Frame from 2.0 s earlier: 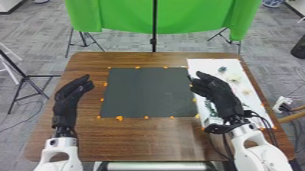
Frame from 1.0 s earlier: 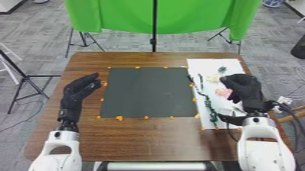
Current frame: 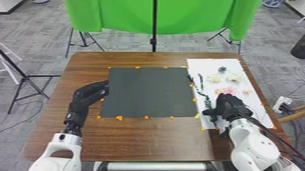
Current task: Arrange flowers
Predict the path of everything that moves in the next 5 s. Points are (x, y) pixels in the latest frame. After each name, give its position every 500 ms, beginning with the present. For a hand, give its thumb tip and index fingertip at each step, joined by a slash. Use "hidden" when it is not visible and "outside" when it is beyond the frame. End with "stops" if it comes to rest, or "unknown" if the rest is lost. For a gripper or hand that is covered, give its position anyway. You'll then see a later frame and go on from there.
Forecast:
dense green leafy sprig: (211, 112) (210, 112) (209, 110) (207, 100) (174, 96) (141, 99) (130, 103) (126, 104) (125, 104) (123, 104) (122, 105)
left robot hand: (108, 92)/(108, 82) (109, 93)/(110, 84) (107, 94)/(108, 85) (104, 93)/(104, 84) (83, 91)/(81, 82) (78, 96)/(77, 88) (85, 97)/(84, 90) (90, 97)/(90, 89) (90, 97)/(90, 89) (89, 100)/(89, 92) (90, 100)/(90, 92)
right robot hand: (203, 113)/(219, 97) (205, 114)/(213, 103) (206, 110)/(210, 103) (205, 100)/(209, 96) (170, 93)/(174, 91) (136, 95)/(141, 93) (127, 99)/(132, 97) (124, 100)/(128, 97) (122, 102)/(125, 94) (123, 100)/(136, 92) (121, 102)/(136, 94)

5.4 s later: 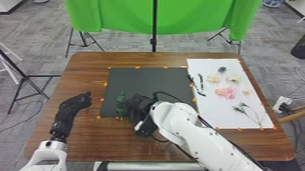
thin branching sprig with olive buds: (248, 114) (248, 114) (248, 111) (248, 105) (248, 99) (204, 83) (150, 97) (141, 102) (142, 102) stops
left robot hand: (91, 101)/(91, 93) (82, 98)/(80, 90) (80, 98)/(78, 90) (83, 99)/(82, 91) (87, 100)/(86, 91) (89, 99)/(88, 90) (90, 101)/(89, 93) stops
right robot hand: (119, 105)/(133, 96) (191, 81)/(204, 71) (227, 74)/(238, 66) (231, 82)/(239, 76) (235, 90)/(240, 87) (192, 79)/(197, 78) (144, 94)/(149, 91) (135, 98)/(140, 92) (137, 98)/(144, 89) (139, 97)/(147, 88) (172, 82)/(184, 71)

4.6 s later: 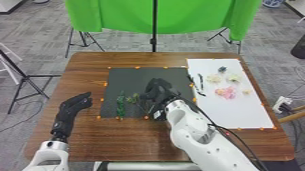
forked dark green stem: (197, 85) (197, 85) (197, 85) (197, 85) (195, 85) (193, 87) (192, 88) (192, 88) (192, 87) (188, 87) (179, 88)
right robot hand: (140, 97)/(147, 88) (183, 77)/(197, 66) (190, 81)/(204, 71) (193, 85)/(198, 77) (193, 85)/(196, 79) (183, 88)/(189, 80) (178, 90)/(187, 81) (184, 90)/(197, 80) (190, 91)/(195, 84) (188, 88)/(191, 83) (179, 91)/(183, 85)

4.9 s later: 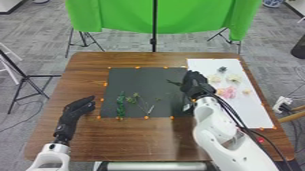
forked dark green stem: (180, 86) (176, 98) (177, 104) (181, 105) (182, 106) (182, 106) (182, 106) (182, 105) stops
left robot hand: (94, 104)/(94, 96) (96, 104)/(96, 96) (96, 104)/(96, 96) (96, 105)/(96, 97) (96, 105)/(96, 97) (95, 105)/(95, 97) (95, 105)/(95, 97) (96, 105)/(96, 97) (98, 105)/(99, 97) (99, 104)/(100, 96) (100, 104)/(101, 95)
right robot hand: (181, 88)/(184, 84) (172, 99)/(179, 92) (168, 98)/(180, 90) (173, 95)/(187, 87) (172, 98)/(187, 90) (169, 94)/(184, 87) (172, 91)/(185, 83) (169, 92)/(183, 83) (166, 86)/(180, 78) (182, 84)/(194, 74) (213, 90)/(219, 79)

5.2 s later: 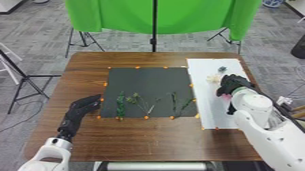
round peach-pink flower: (220, 92) hidden hidden hidden (114, 92) (112, 96) (109, 102) (104, 104) stops
left robot hand: (100, 104)/(101, 95) (100, 104)/(101, 96) (101, 104)/(102, 96) (89, 100)/(87, 91) (78, 95)/(73, 86) (79, 94)/(74, 86) (82, 95)/(78, 87) (82, 96)/(77, 87) (79, 98)/(74, 90) (80, 98)/(75, 89) (82, 97)/(77, 88)
right robot hand: (217, 94)/(222, 83) (215, 95)/(218, 89) (217, 88)/(220, 83) (170, 90)/(170, 84) (123, 92)/(120, 85) (112, 97)/(108, 90) (110, 103)/(105, 95) (111, 97)/(107, 85) (157, 85)/(157, 72) (220, 93)/(222, 80) (229, 99)/(232, 90)

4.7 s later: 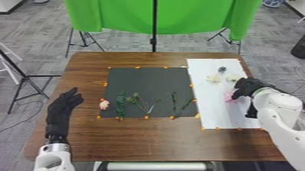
large pink flower: (232, 96) (227, 98) (185, 83) (145, 72) (119, 77) (122, 83) stops
left robot hand: (81, 96)/(76, 88) (82, 97)/(77, 88) (82, 96)/(78, 88) (83, 95)/(78, 87) (84, 91)/(78, 82) (83, 91)/(76, 82) (82, 92)/(76, 83) (81, 95)/(75, 86) (83, 95)/(78, 86) (85, 96)/(79, 87) (85, 98)/(79, 89)
right robot hand: (233, 98)/(235, 86) (227, 99)/(230, 93) (185, 83)/(187, 77) (146, 71)/(146, 65) (120, 75)/(118, 70) (124, 81)/(120, 75) (131, 75)/(128, 65) (202, 64)/(207, 54) (240, 83)/(250, 73) (239, 92)/(247, 83) (238, 88)/(242, 82)

